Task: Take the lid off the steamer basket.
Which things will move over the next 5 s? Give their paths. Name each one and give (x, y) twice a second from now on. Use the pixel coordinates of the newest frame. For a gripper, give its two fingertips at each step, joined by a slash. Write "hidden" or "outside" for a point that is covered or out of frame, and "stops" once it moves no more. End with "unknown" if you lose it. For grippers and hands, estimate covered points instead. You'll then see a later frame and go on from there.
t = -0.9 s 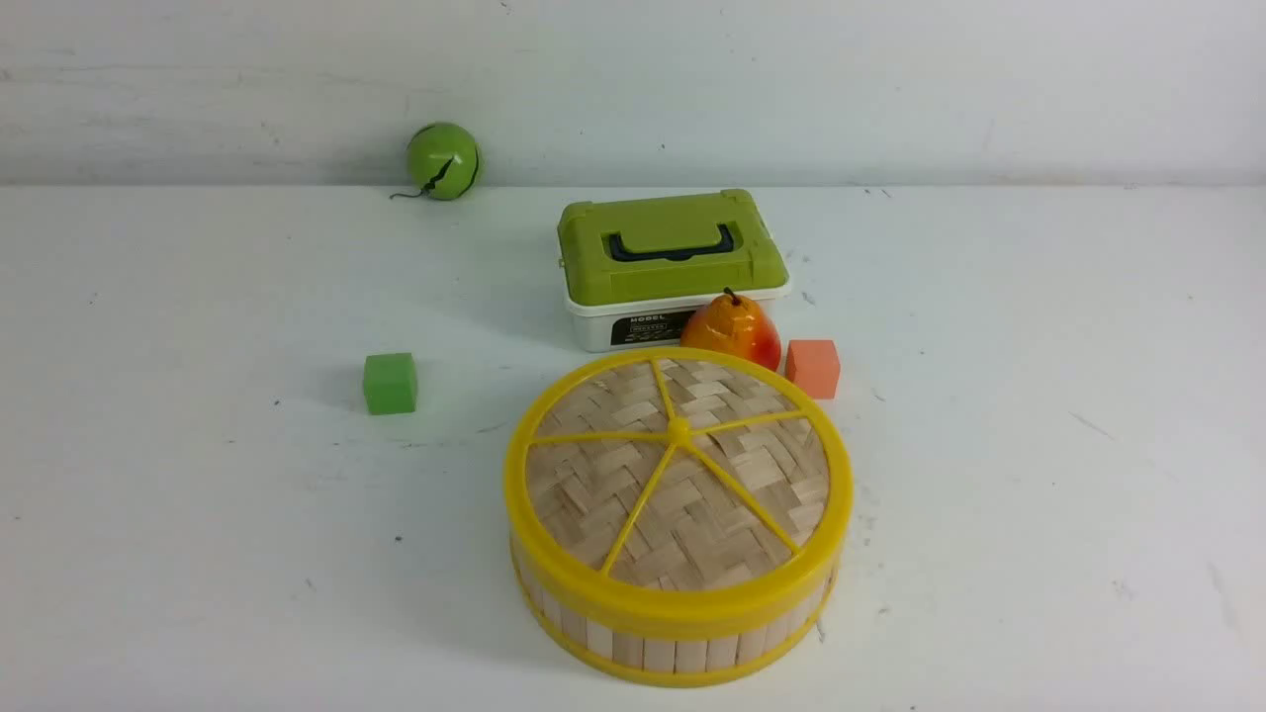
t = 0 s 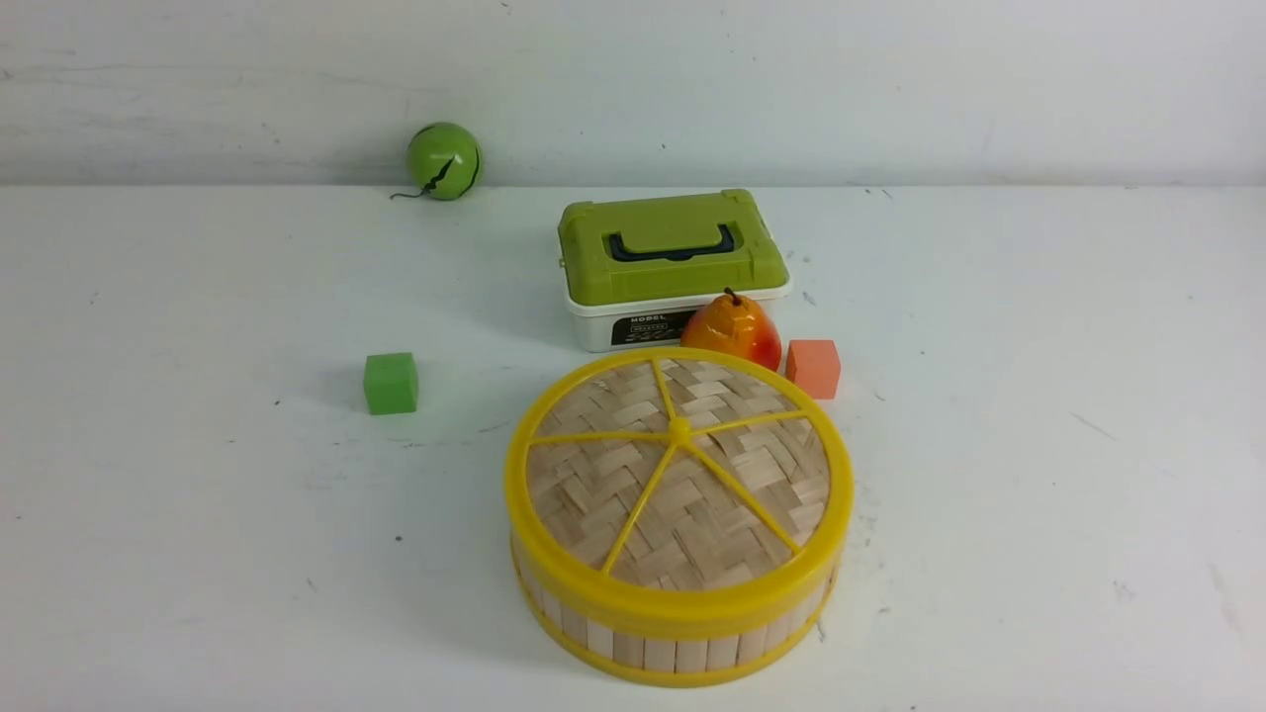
woven steamer lid with yellow rim: (678, 479) (678, 479) (678, 479) (678, 479) (678, 479) (678, 479) (678, 479) (678, 479) (731, 433) (911, 290) (945, 415)
robot's right gripper: outside outside outside outside outside (1041, 371)/(1043, 369) (722, 421)/(755, 392) (661, 439)/(703, 409) (679, 389)/(694, 379) (998, 252)/(1018, 242) (1035, 481)/(1054, 477)

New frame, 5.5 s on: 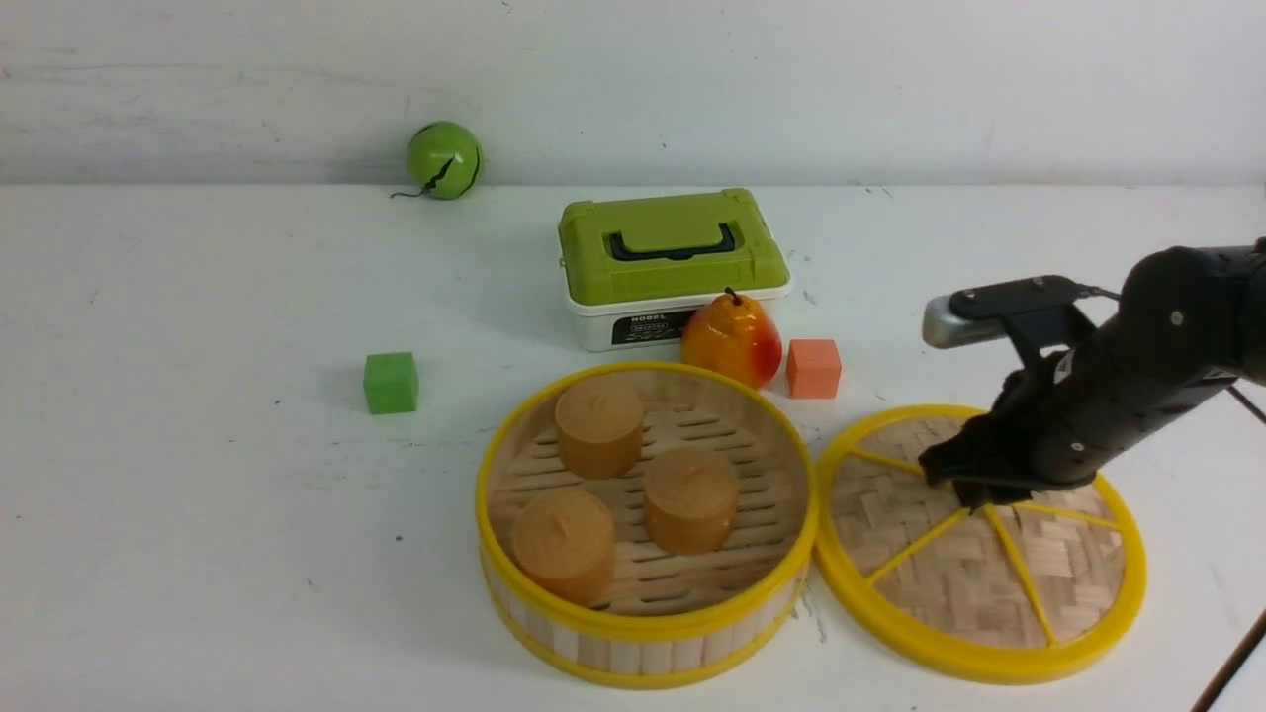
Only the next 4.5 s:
bamboo steamer basket: (647, 524) (597, 524) stops
brown bun: (599, 429) (546, 431) stops
brown bun: (690, 498) (639, 498) stops
brown bun: (564, 546) (512, 550) stops
robot's right gripper: (966, 489)/(996, 482) (988, 455)/(1031, 450) (1134, 188)/(1144, 186) outside outside outside outside outside stops

